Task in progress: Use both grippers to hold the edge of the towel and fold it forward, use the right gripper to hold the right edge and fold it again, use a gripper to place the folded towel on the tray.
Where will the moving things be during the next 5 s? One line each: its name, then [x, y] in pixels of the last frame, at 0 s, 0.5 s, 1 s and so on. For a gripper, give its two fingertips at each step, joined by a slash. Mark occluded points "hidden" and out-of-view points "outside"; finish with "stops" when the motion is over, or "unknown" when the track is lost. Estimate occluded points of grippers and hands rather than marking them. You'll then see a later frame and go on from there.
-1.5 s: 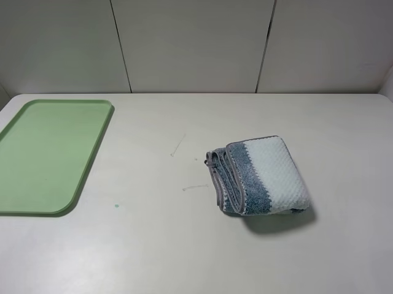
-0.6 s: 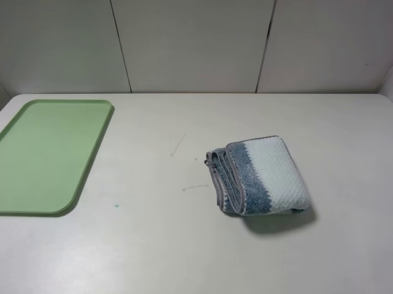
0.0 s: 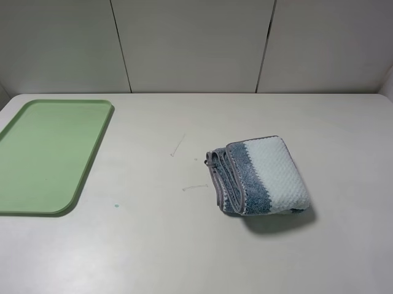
folded blue and white towel: [258, 176] [258, 176] [258, 176] [258, 176] [258, 176] [258, 176] [258, 176] [259, 176] [263, 177] [269, 178] [267, 178]
black gripper: outside outside outside [99, 127]/[42, 120] [195, 147]/[140, 142] [228, 158]/[177, 159] [243, 165]/[194, 169] [245, 170]/[199, 172] [253, 173]/[209, 174] [259, 176]/[225, 176] [248, 178]/[238, 179]

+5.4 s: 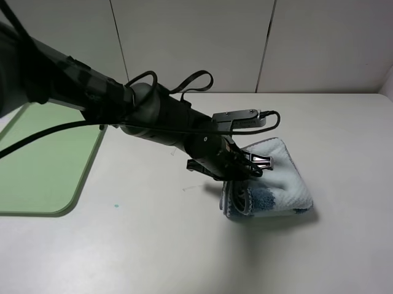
folded blue and white towel: [265, 179] [242, 176] [221, 170] [192, 158] [149, 145] [100, 135] [61, 128] [65, 132] [57, 135] [52, 137] [50, 138]
black gripper: [245, 179]/[236, 180] [226, 168]/[216, 168] [210, 152]/[199, 151] [187, 135]/[175, 135] [147, 123]/[135, 122] [97, 119]/[85, 118] [56, 117]/[44, 116] [60, 124]/[49, 124] [51, 129]/[40, 129] [45, 133]/[34, 133] [51, 130]/[25, 130]

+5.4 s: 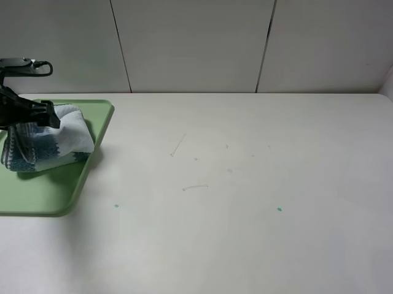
black gripper: [58, 128]/[15, 127] [48, 110]/[1, 109] [55, 129]/[10, 126] [57, 145]/[19, 142] [35, 140]/[8, 136] [18, 135]/[0, 132] outside outside outside outside outside

